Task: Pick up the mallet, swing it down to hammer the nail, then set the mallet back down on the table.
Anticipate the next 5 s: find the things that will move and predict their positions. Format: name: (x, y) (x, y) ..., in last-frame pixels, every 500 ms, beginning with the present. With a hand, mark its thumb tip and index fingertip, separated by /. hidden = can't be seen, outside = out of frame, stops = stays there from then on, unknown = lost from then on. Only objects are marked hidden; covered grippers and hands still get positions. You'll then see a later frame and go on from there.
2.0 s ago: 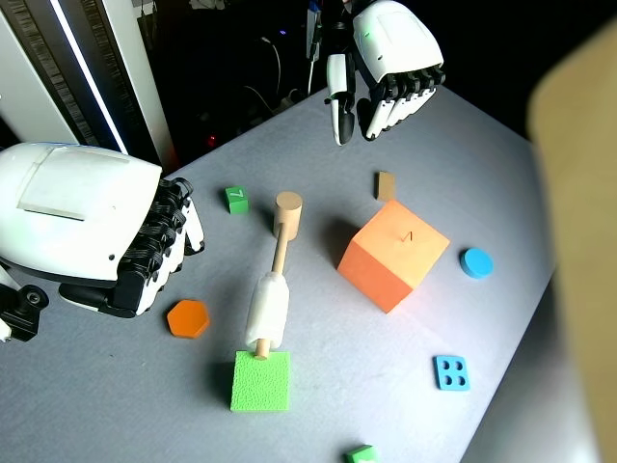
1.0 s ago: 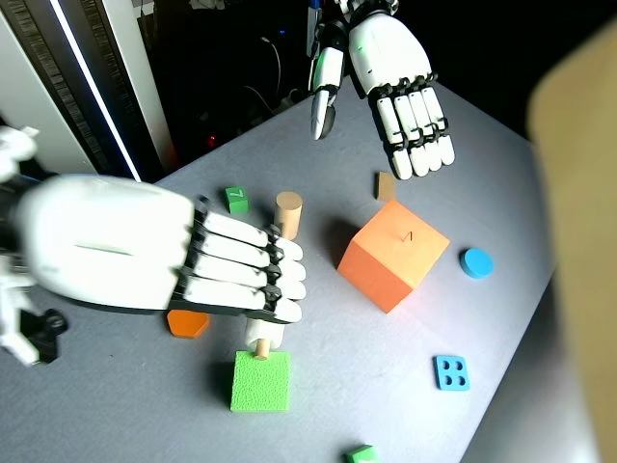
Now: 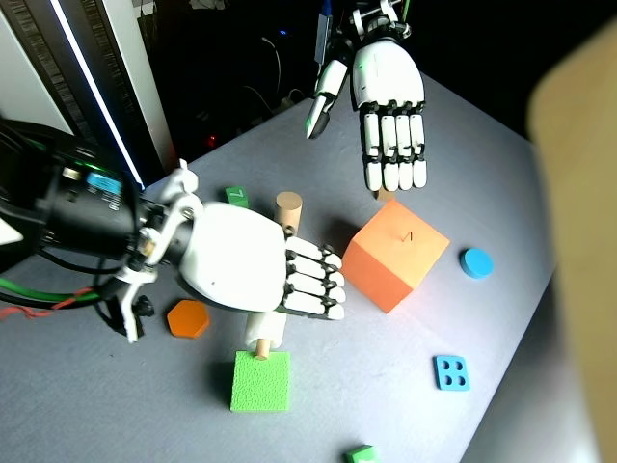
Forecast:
wooden mallet with white grip: (273, 276) (273, 276) (273, 276) (273, 275) (273, 275) (273, 275) (264, 273) (256, 270) (242, 269) (254, 257) (304, 235)
left robot hand: (287, 236)/(338, 262) (284, 258)/(343, 284) (281, 265)/(339, 288) (275, 270)/(334, 294) (270, 275)/(328, 300) (267, 277)/(300, 291) (258, 275)/(284, 287) (254, 267)/(276, 278) (240, 264)/(261, 275) (251, 249)/(273, 264) (299, 227)/(325, 245)
right robot hand: (309, 136)/(374, 188) (315, 146)/(375, 197) (315, 152)/(373, 204) (318, 158)/(376, 209) (320, 164)/(378, 214) stops

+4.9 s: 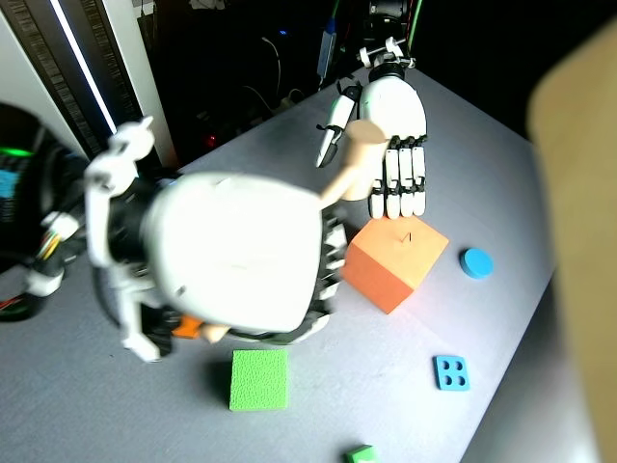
wooden mallet with white grip: (292, 237) (354, 226) (383, 258) (378, 263) (353, 281) (393, 257) (343, 286) (294, 282) (246, 270) (256, 255) (259, 249)
small metal nail: (410, 237) (410, 237) hidden hidden hidden hidden hidden hidden (395, 241) stops
left robot hand: (287, 230)/(313, 247) (347, 217)/(373, 235) (376, 246)/(402, 272) (371, 251)/(393, 276) (346, 269)/(366, 293) (386, 245)/(412, 270) (336, 274)/(355, 297) (292, 269)/(312, 289) (249, 256)/(273, 272) (251, 245)/(274, 259) (250, 241)/(276, 254)
right robot hand: (319, 165)/(377, 216) (319, 165)/(377, 216) (318, 165)/(377, 216) (319, 165)/(377, 216) (318, 165)/(376, 216) (319, 165)/(376, 216) (318, 165)/(375, 216) (318, 165)/(375, 216) (318, 165)/(376, 216) (319, 165)/(378, 218) (335, 159)/(403, 210)

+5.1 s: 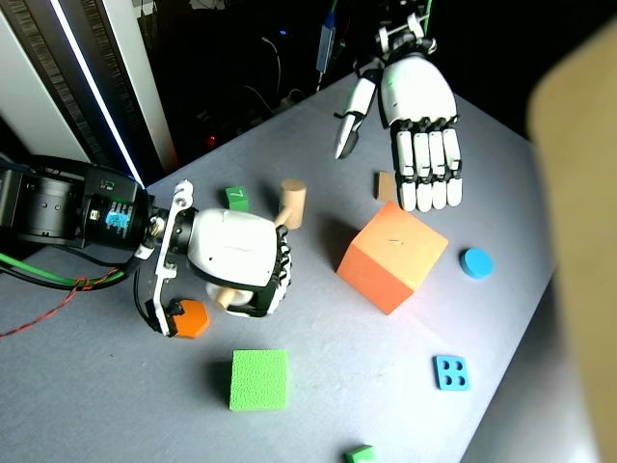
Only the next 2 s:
wooden mallet with white grip: (258, 248) (258, 256) (260, 264) stops
left robot hand: (250, 240)/(276, 254) (249, 238)/(298, 264) (255, 235)/(320, 272) (224, 248)/(278, 278) (206, 245)/(235, 284)
right robot hand: (338, 157)/(409, 208) (330, 143)/(396, 200) (327, 141)/(391, 199) (328, 145)/(379, 200) (322, 144)/(371, 166)

